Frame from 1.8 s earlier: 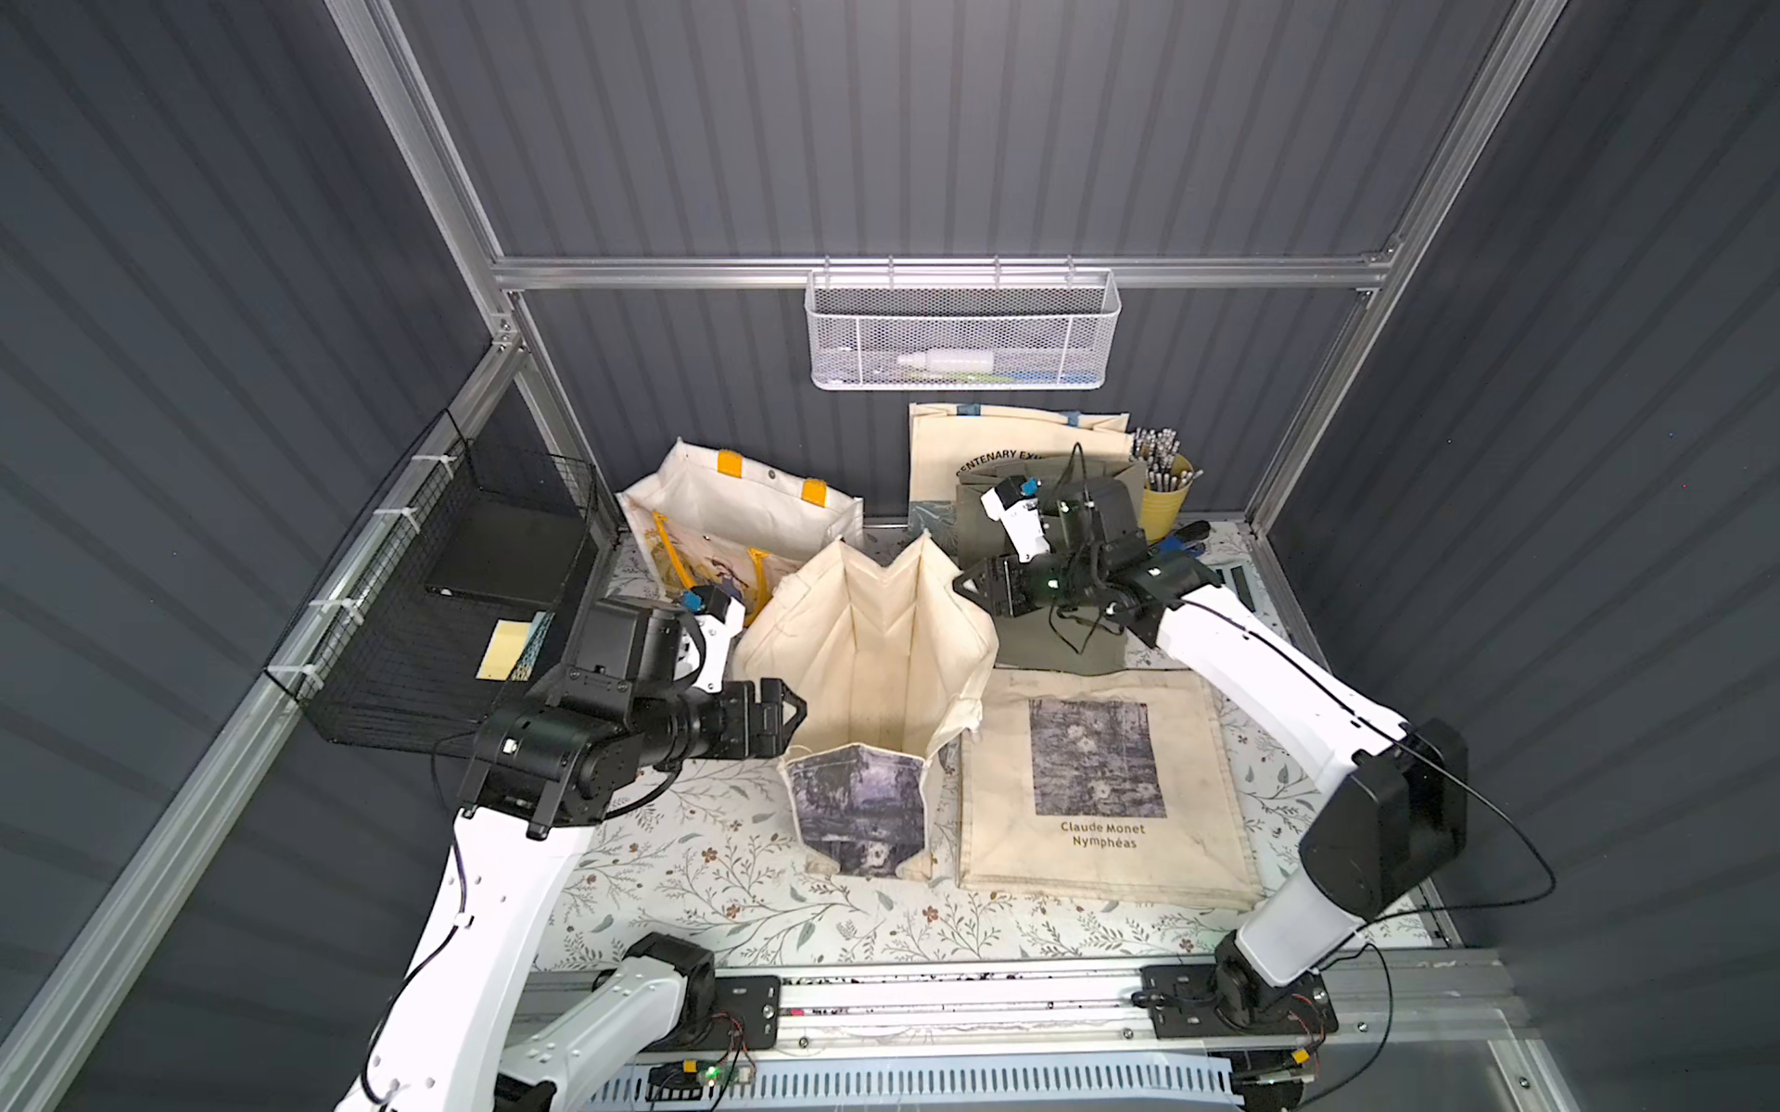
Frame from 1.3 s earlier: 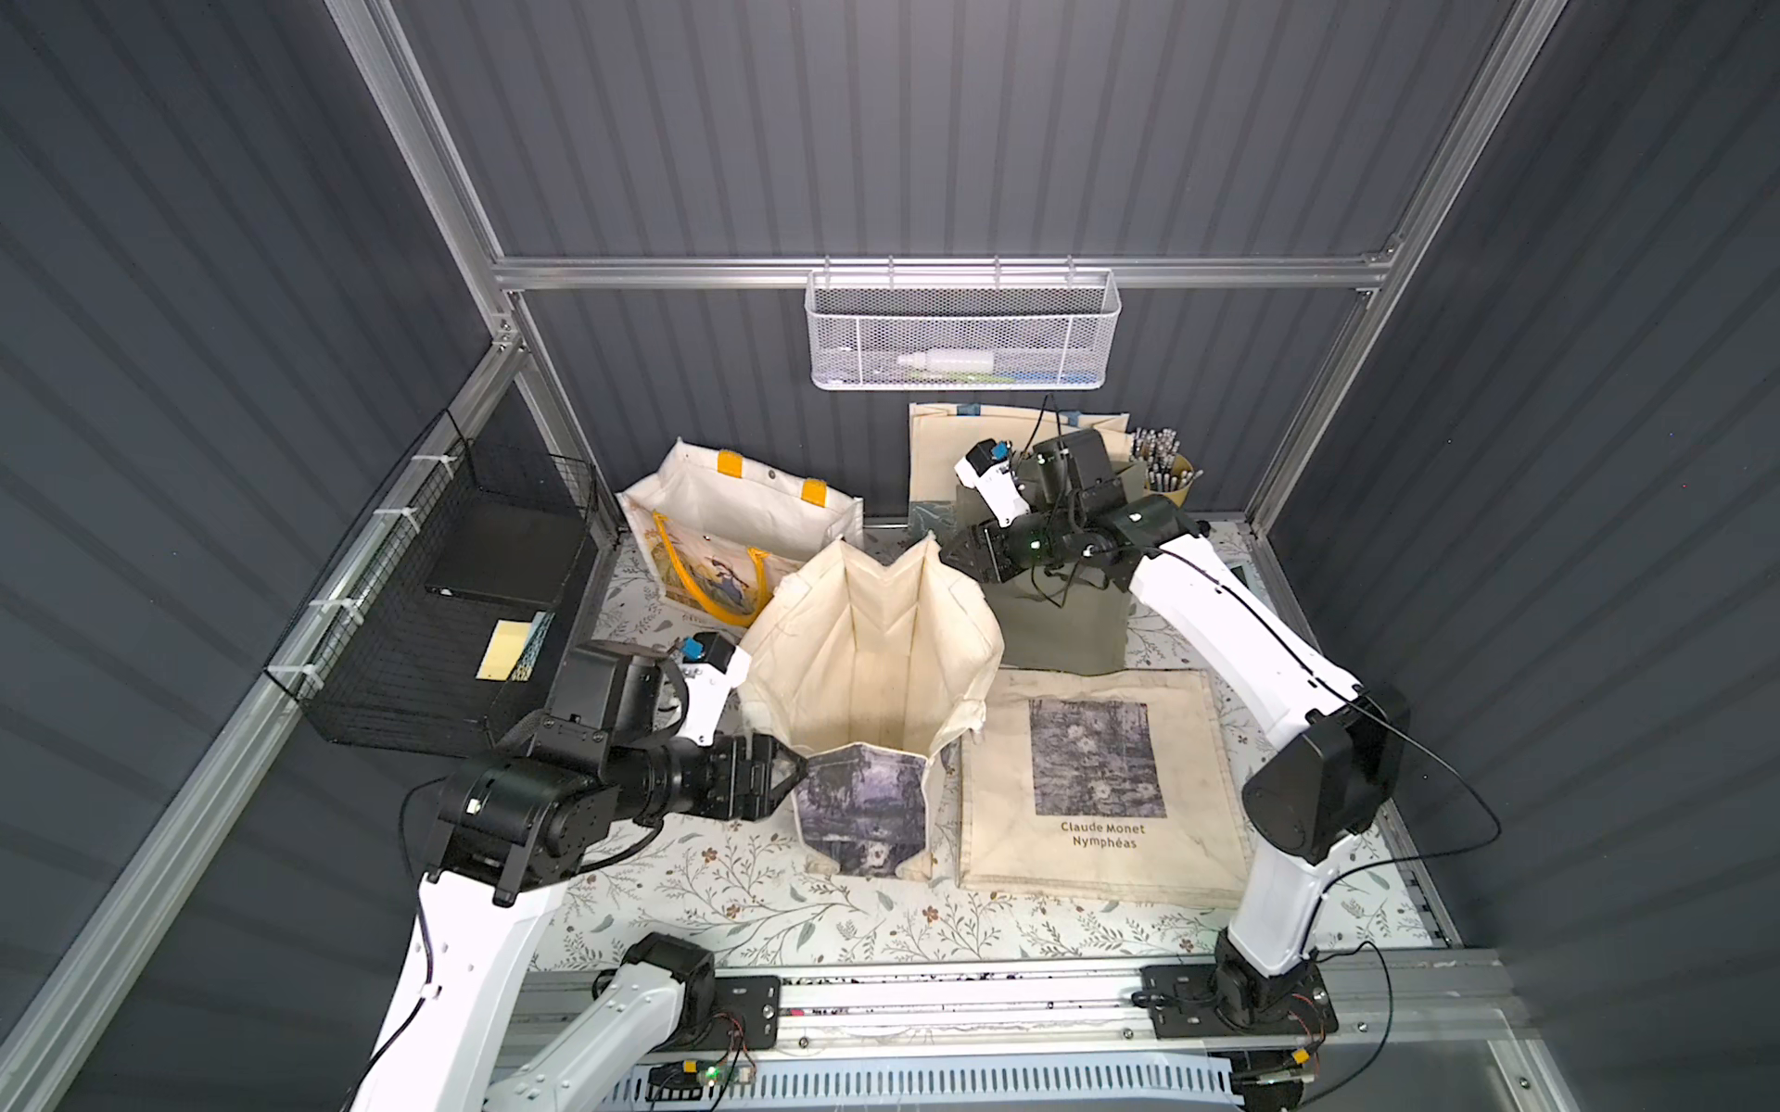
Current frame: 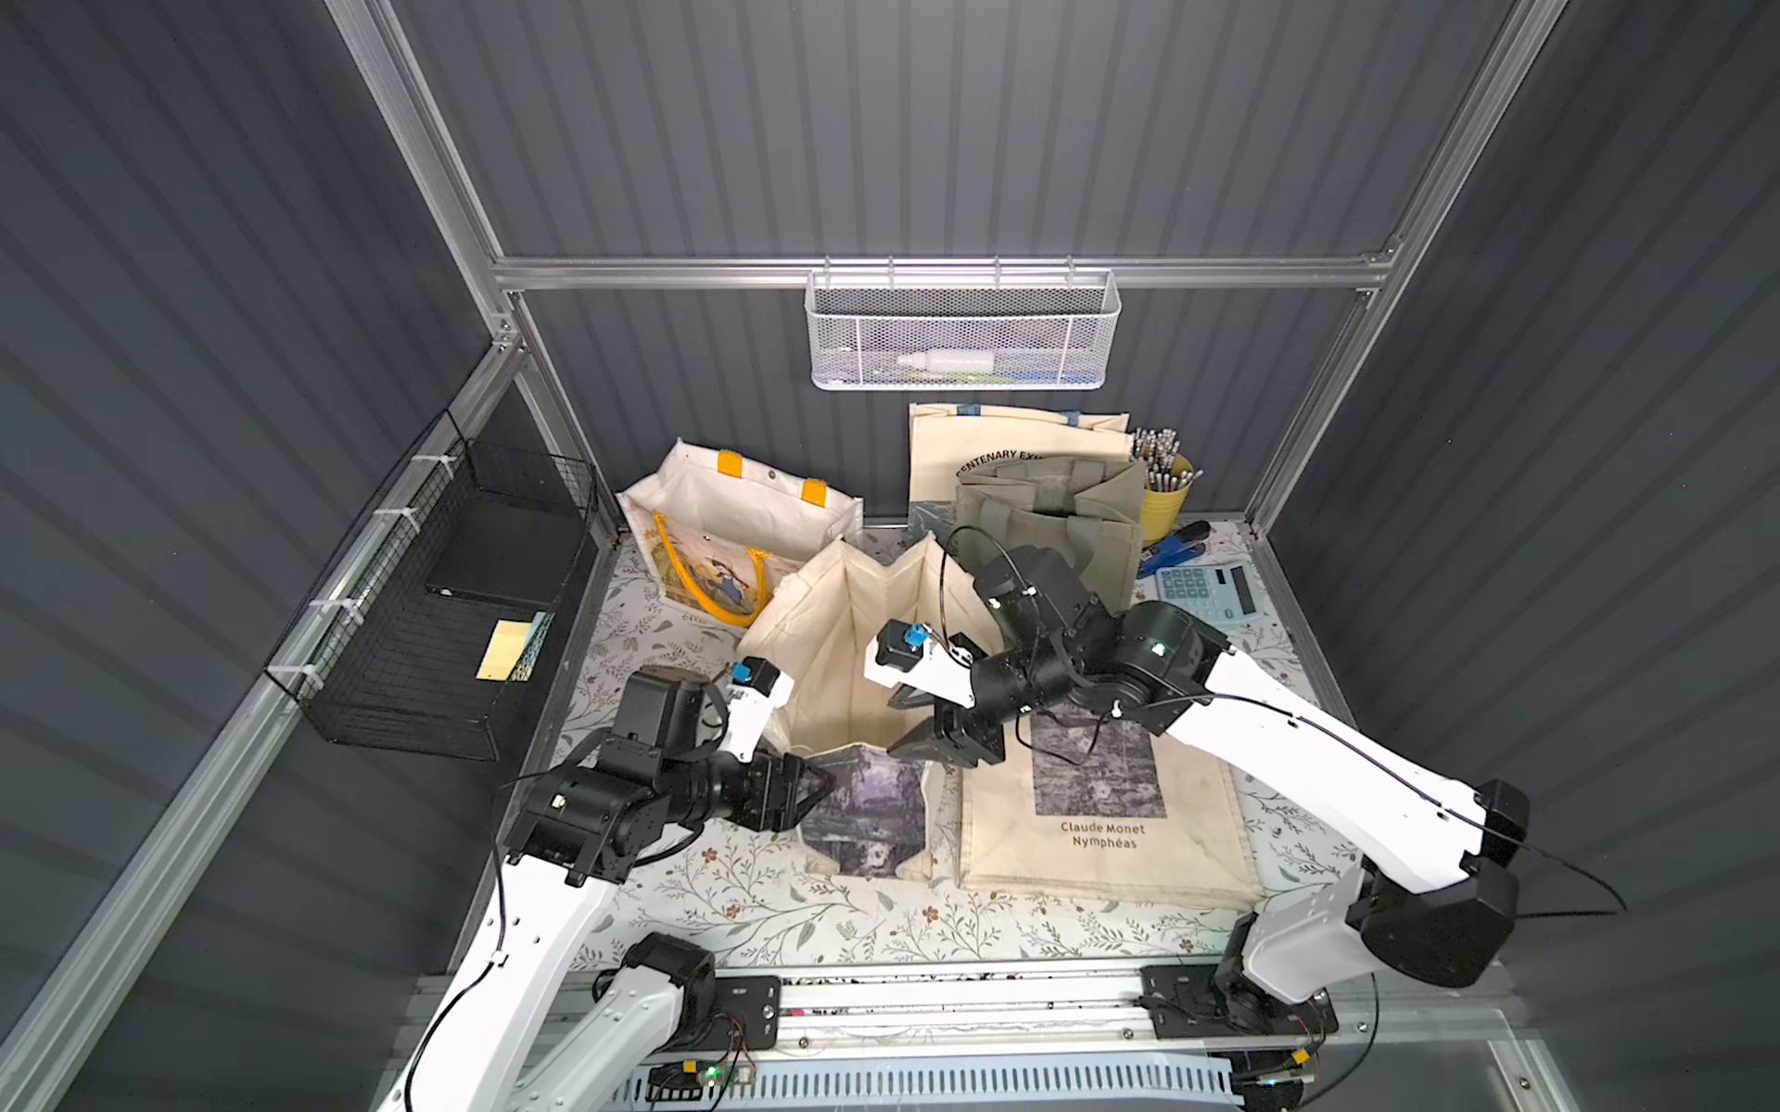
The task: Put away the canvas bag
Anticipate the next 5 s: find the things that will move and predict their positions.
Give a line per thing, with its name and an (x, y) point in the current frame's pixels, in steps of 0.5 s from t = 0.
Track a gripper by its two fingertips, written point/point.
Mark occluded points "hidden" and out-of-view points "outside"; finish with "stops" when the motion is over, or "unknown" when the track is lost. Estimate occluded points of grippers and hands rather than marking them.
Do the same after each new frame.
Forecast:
cream canvas tote bag with Monet print: (868, 706) (875, 706) (887, 693) (896, 682) (897, 678) (900, 676) (901, 678) (894, 676) (882, 679) stops
robot's left gripper: (790, 772)/(833, 784) (839, 780)/(846, 785) (839, 762)/(842, 764) (850, 739)/(852, 741) (842, 740)/(845, 741) (839, 745)/(841, 746) (838, 749)/(841, 750) (854, 744)/(856, 746) (860, 727)/(887, 749) (852, 730)/(886, 756) (851, 732)/(855, 734)
robot's right gripper: (892, 753)/(894, 708) (873, 765)/(875, 724) (885, 734)/(885, 732) (857, 686)/(858, 684) (846, 703)/(860, 675) (946, 708)/(956, 660) (944, 715)/(949, 668) (924, 708)/(924, 706) (879, 726)/(879, 724) (859, 712)/(859, 710) (862, 721)/(861, 704)

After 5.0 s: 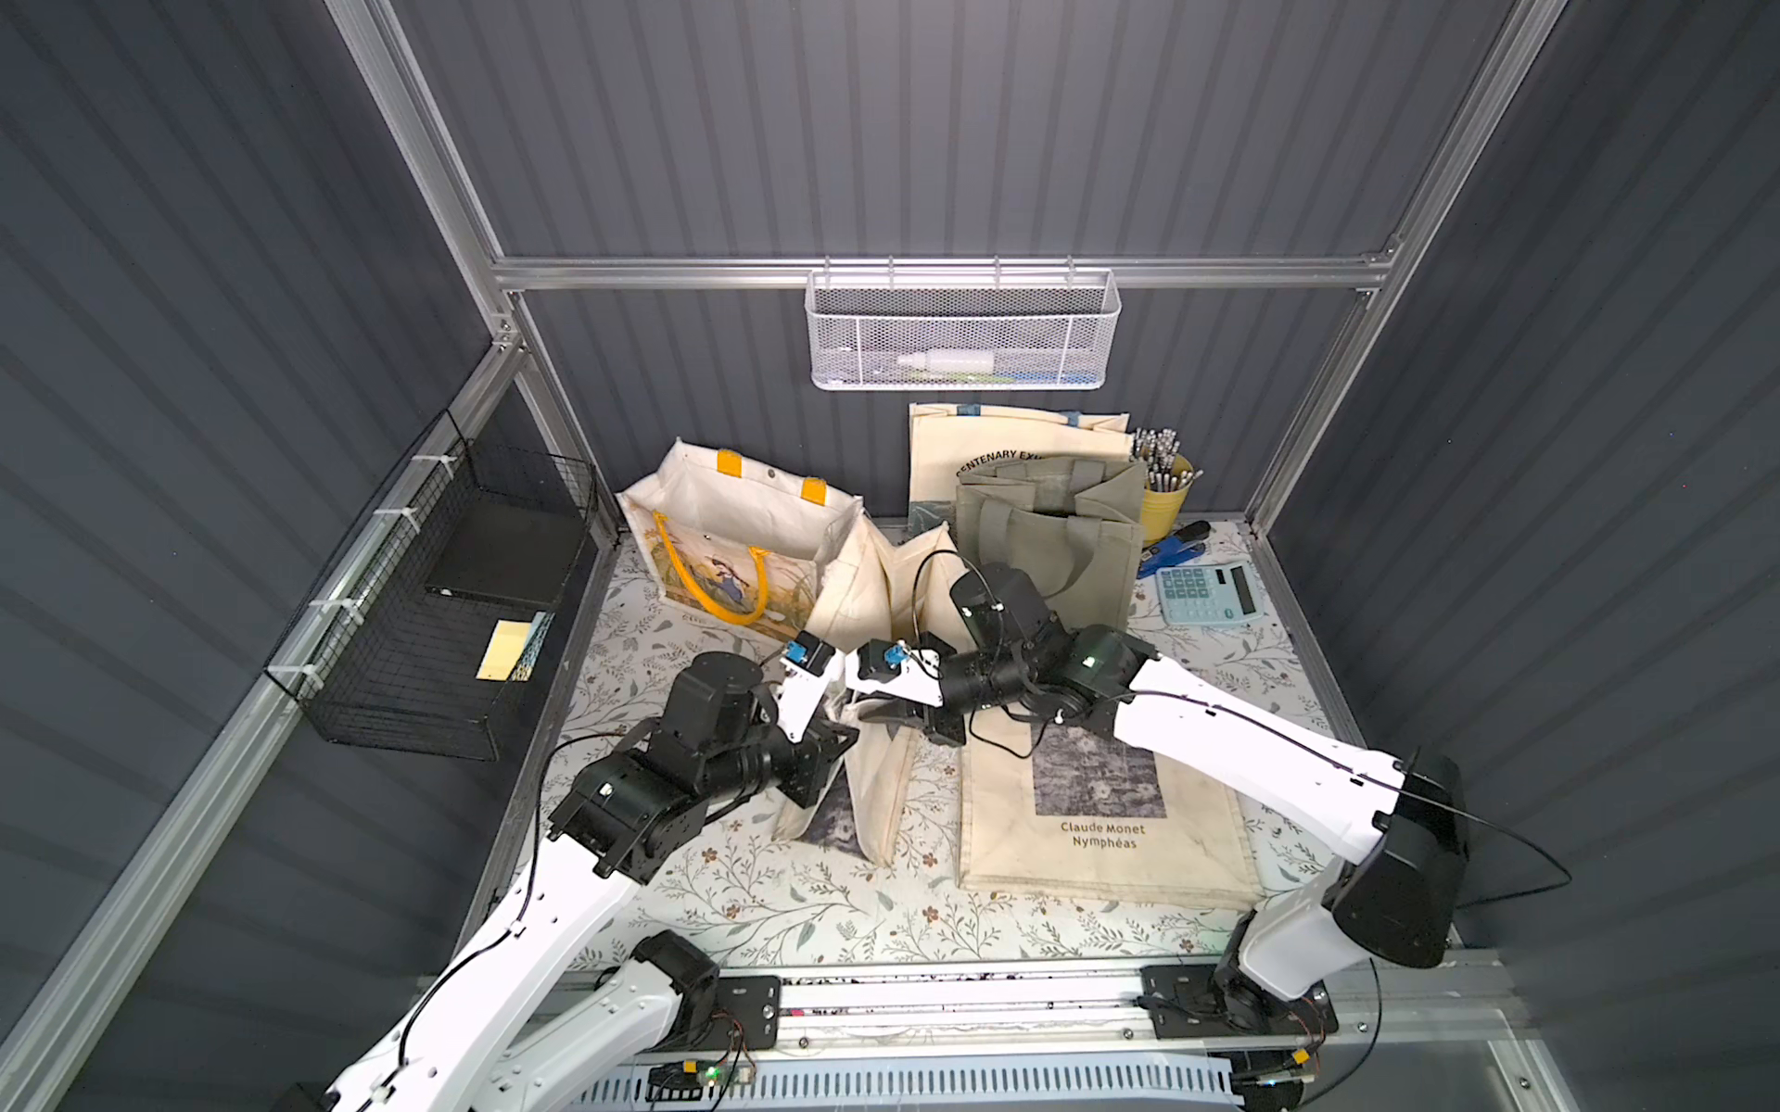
cream canvas tote bag with Monet print: (873, 684) (882, 681) (893, 673) (907, 684) (911, 679) (912, 694) (899, 691) (891, 689) (895, 684) stops
robot's left gripper: (851, 732)/(855, 734) (851, 731)/(854, 733) (840, 715)/(842, 718) (835, 741)/(836, 744) (829, 745)/(829, 748) (822, 748)/(822, 751) (822, 719)/(823, 722) stops
robot's right gripper: (862, 721)/(861, 704) (909, 692)/(914, 633) (921, 694)/(929, 633) (885, 501)/(908, 459) (853, 559)/(873, 527) (856, 609)/(870, 583) (910, 695)/(916, 665) (934, 747)/(942, 694) (941, 741)/(967, 654) (955, 771)/(978, 683) (943, 786)/(969, 713)

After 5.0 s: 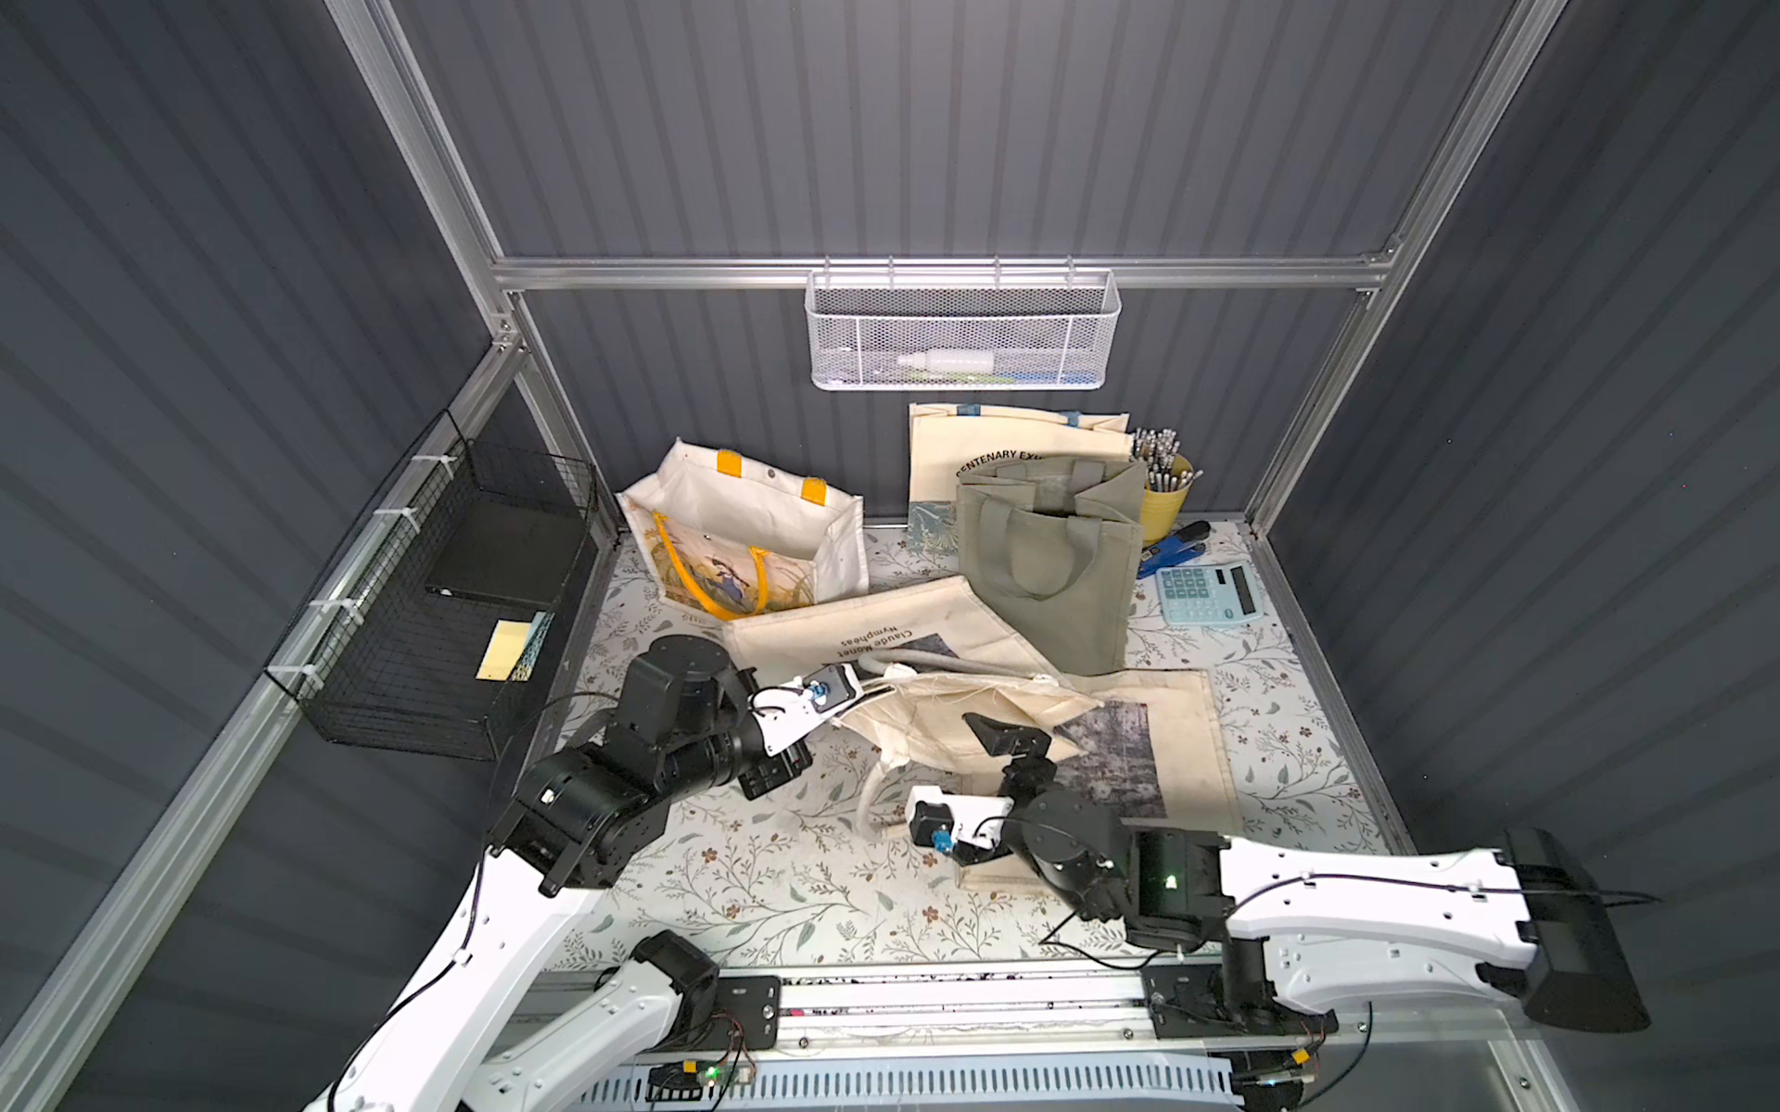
cream canvas tote bag with Monet print: (907, 684) (905, 684) (902, 684) (901, 684) (896, 698) (868, 709) (865, 714) (865, 716) (869, 717) (878, 717) (888, 717)
robot's left gripper: (823, 706)/(824, 709) (824, 710)/(825, 713) (825, 717)/(826, 720) (825, 718)/(826, 722) (802, 672)/(836, 755) (806, 628)/(854, 723) (841, 685)/(879, 774) (839, 705)/(875, 791) (837, 715)/(859, 784) (833, 737)/(834, 742) (821, 737)/(822, 743)
robot's right gripper: (943, 786)/(969, 713) (967, 723)/(1010, 665) (972, 719)/(1013, 653) (979, 723)/(989, 699) (963, 703)/(963, 702) (932, 694)/(933, 692) (930, 696)/(930, 695) (925, 698)/(926, 696) (918, 704)/(919, 702) (918, 704)/(919, 701) (957, 744)/(974, 678)

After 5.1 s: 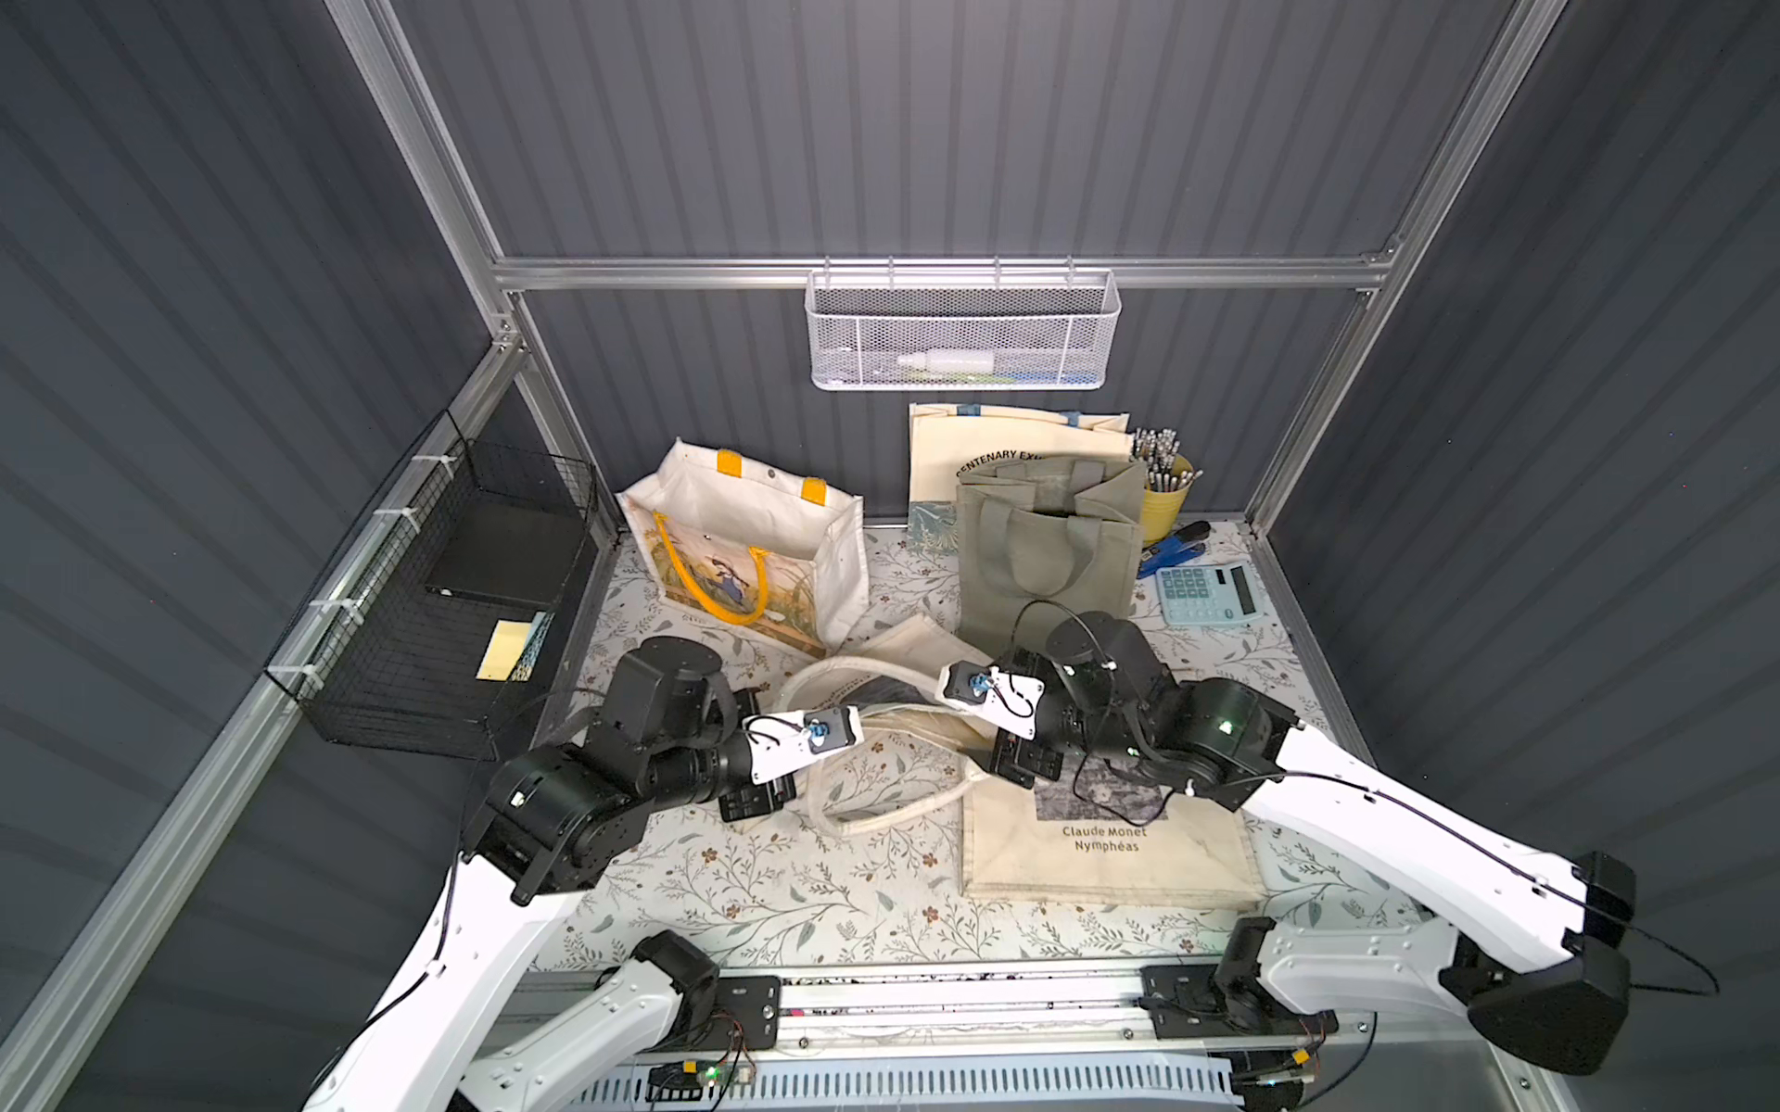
cream canvas tote bag with Monet print: (890, 717) (890, 718) (889, 720) (887, 720) (888, 720) (885, 718) (859, 724) (839, 773) (834, 789) stops
robot's left gripper: (819, 735)/(820, 741) (821, 731)/(822, 737) (820, 725)/(821, 731) (821, 728)/(823, 734) (821, 728)/(823, 734) (823, 719)/(825, 725) (800, 686)/(803, 692) (805, 633)/(843, 716) (877, 640)/(904, 715) (891, 651)/(920, 706) (892, 671)/(925, 732)
robot's right gripper: (962, 748)/(979, 679) (981, 780)/(1002, 691) (991, 783)/(1014, 699) (1003, 775)/(1019, 710) (992, 745)/(1000, 712) (1012, 686)/(1013, 683) (989, 679)/(990, 675) (967, 717)/(967, 714) (955, 701)/(956, 698) (945, 690)/(947, 687) (940, 686)/(942, 683)

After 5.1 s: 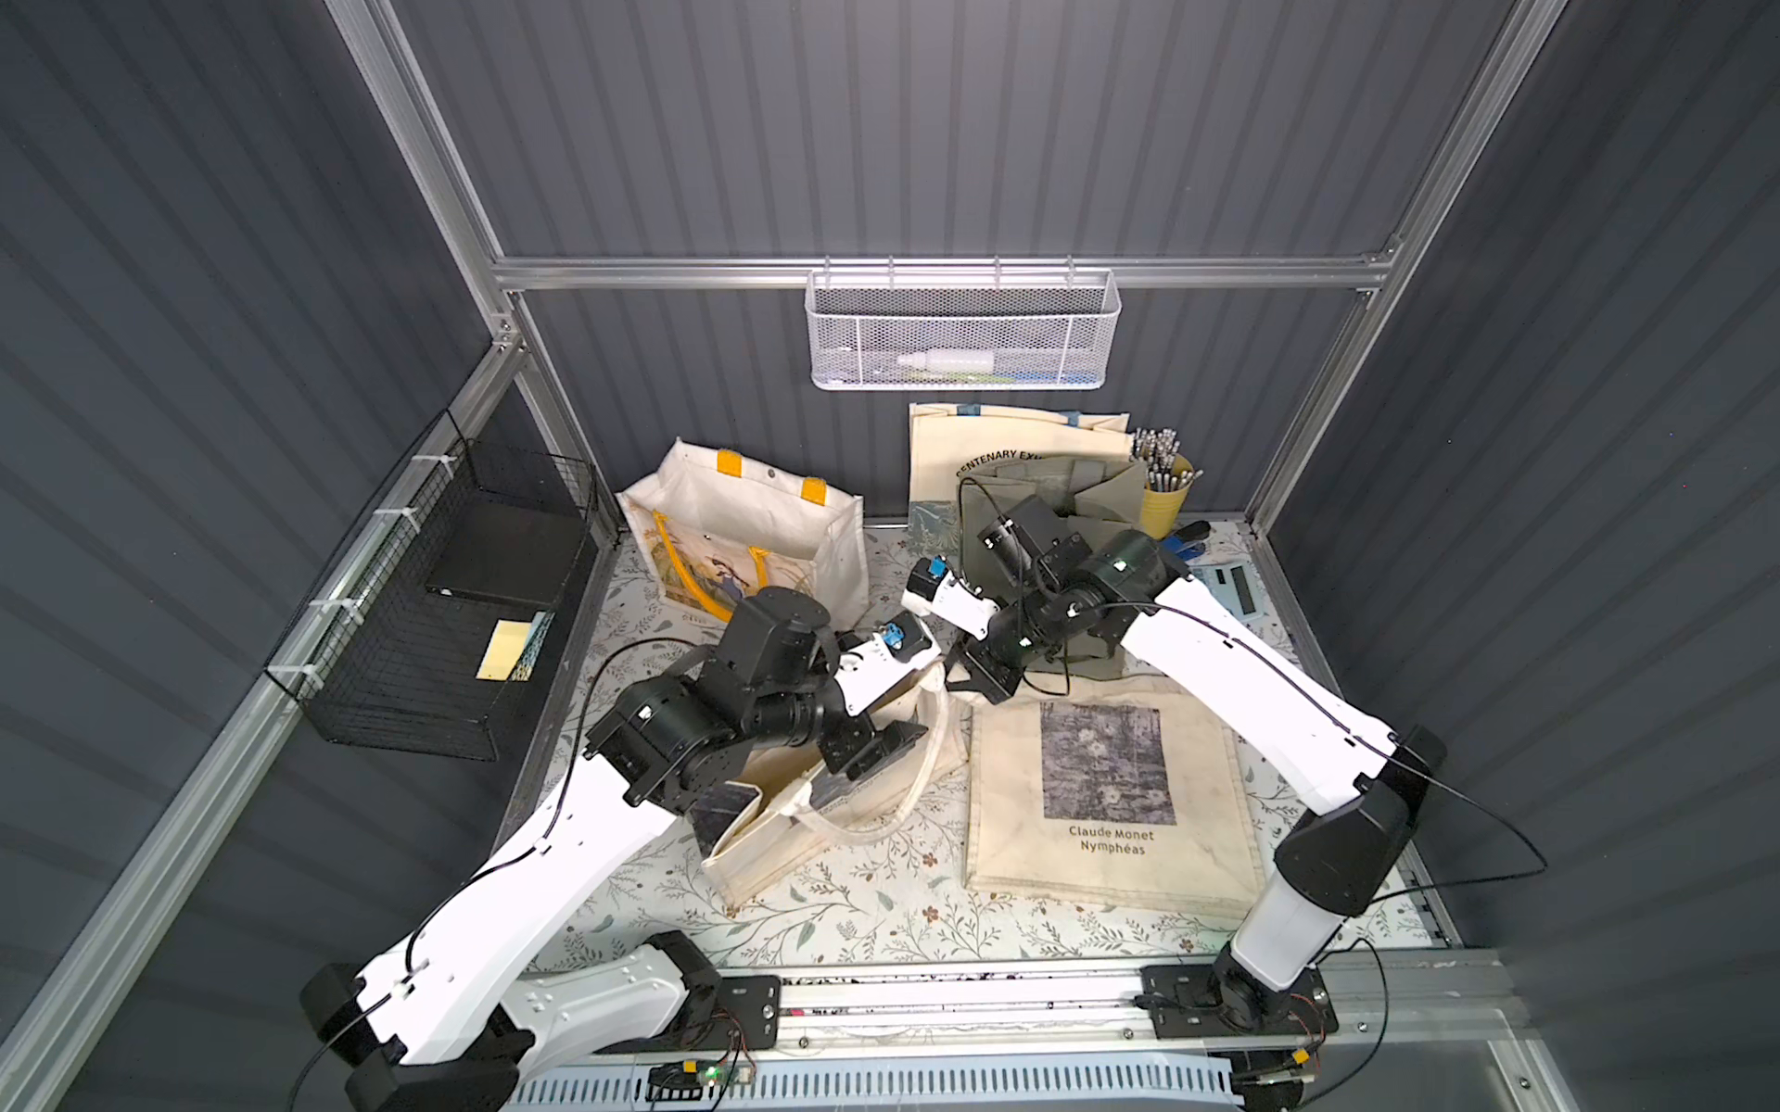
cream canvas tote bag with Monet print: (826, 781) (823, 776) (824, 772) (828, 769) (838, 762) (847, 756) (863, 748) (873, 734) (873, 720) (873, 706) (879, 703)
robot's left gripper: (890, 670)/(923, 731) (882, 654)/(921, 736) (875, 638)/(916, 721) (885, 660)/(912, 720) (900, 703)/(901, 707) (894, 684)/(894, 688) (911, 680)/(911, 684) (918, 653)/(919, 656) (906, 619)/(907, 622) (904, 612)/(905, 615) (911, 627)/(912, 630)
robot's right gripper: (940, 686)/(942, 683) (939, 688)/(940, 686) (936, 694)/(938, 691) (939, 689)/(941, 686) (935, 695)/(940, 683) (968, 693)/(976, 656) (992, 701)/(999, 665) (998, 756)/(998, 734) (1008, 793)/(1008, 775) (1004, 783)/(1004, 781) (996, 766)/(999, 750)

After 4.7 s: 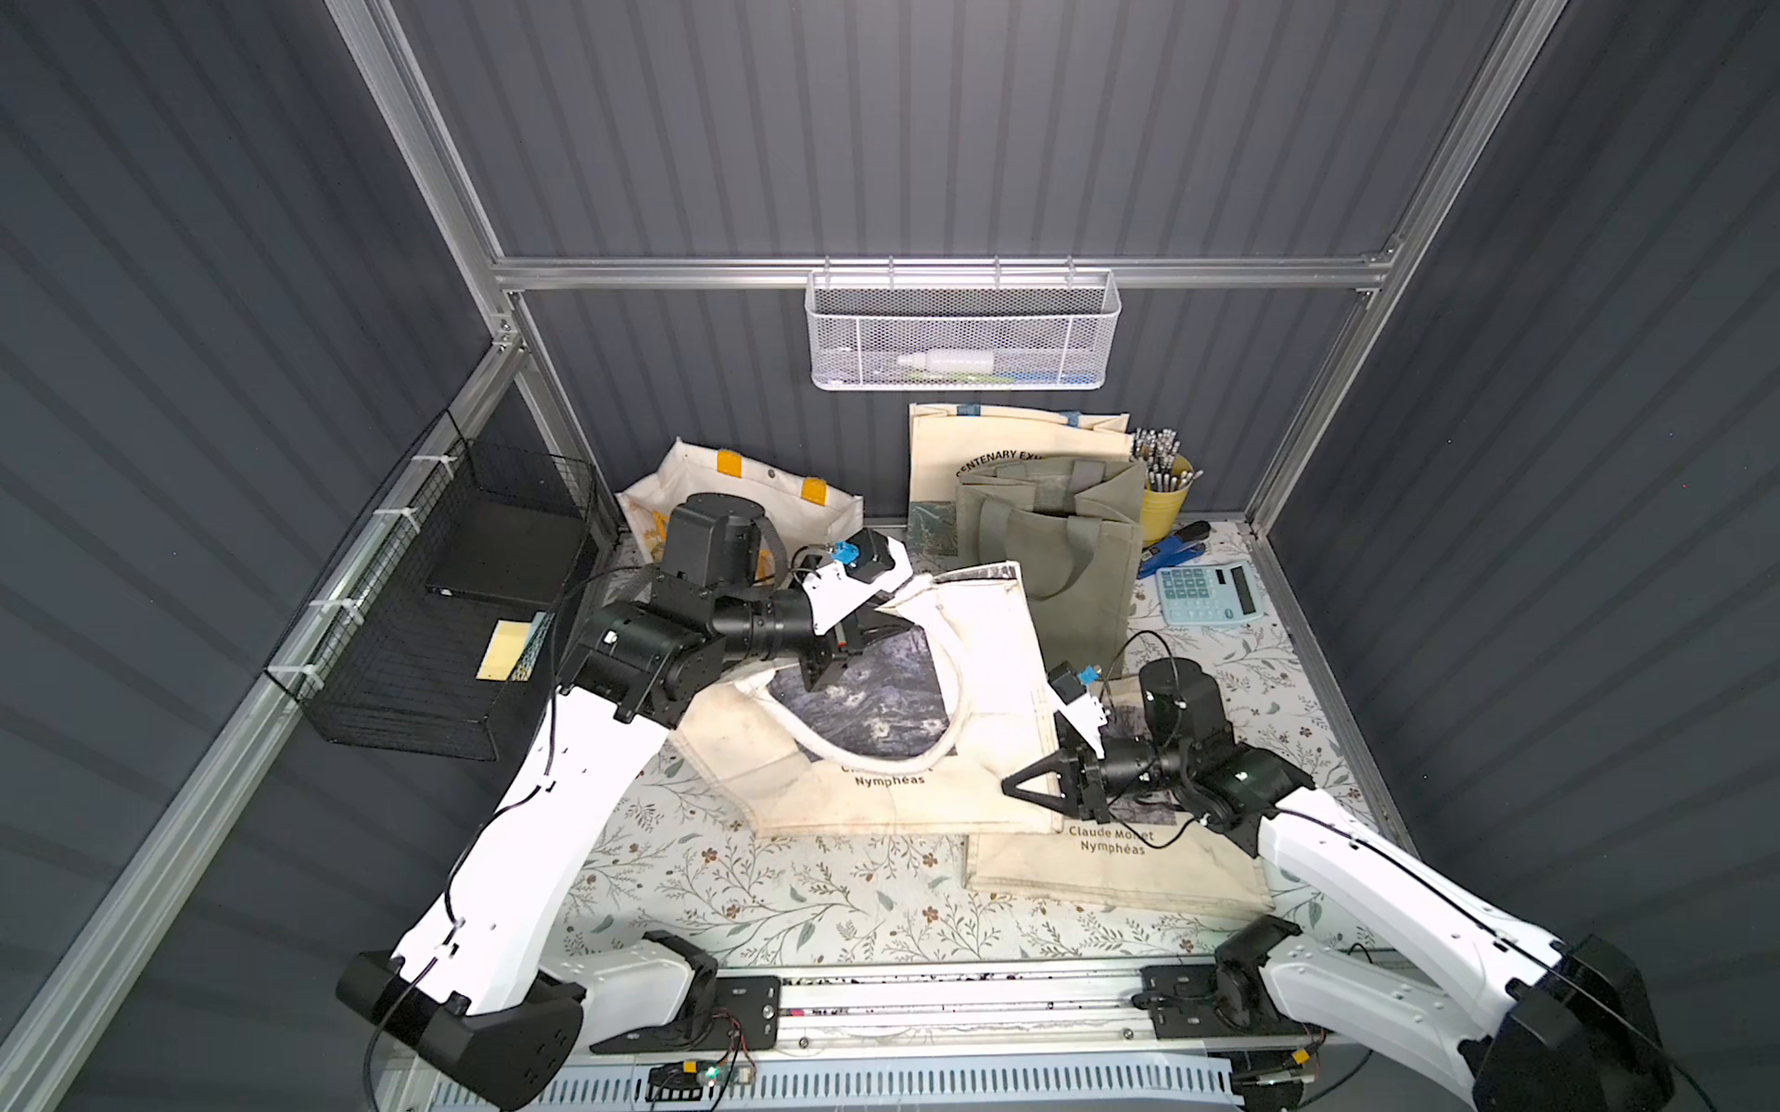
cream canvas tote bag with Monet print: (876, 706) (881, 701) (886, 709) (921, 689) (932, 653) (957, 617) (969, 603) (979, 593) (983, 584) stops
robot's left gripper: (906, 618)/(907, 621) (912, 633)/(913, 636) (909, 615)/(917, 642) (838, 545)/(897, 614) (771, 628)/(845, 670) (758, 710)/(827, 720) (795, 699)/(856, 720) (799, 667)/(838, 685) (801, 651)/(823, 666) (819, 643)/(826, 662) (853, 648)/(849, 657)
robot's right gripper: (1004, 788)/(1005, 780) (991, 739)/(995, 720) (993, 729)/(993, 727) (1029, 727)/(1029, 726) (1042, 701)/(1042, 700) (1059, 668)/(1059, 667) (1077, 659)/(1077, 658) (1090, 657)/(1090, 655) stops

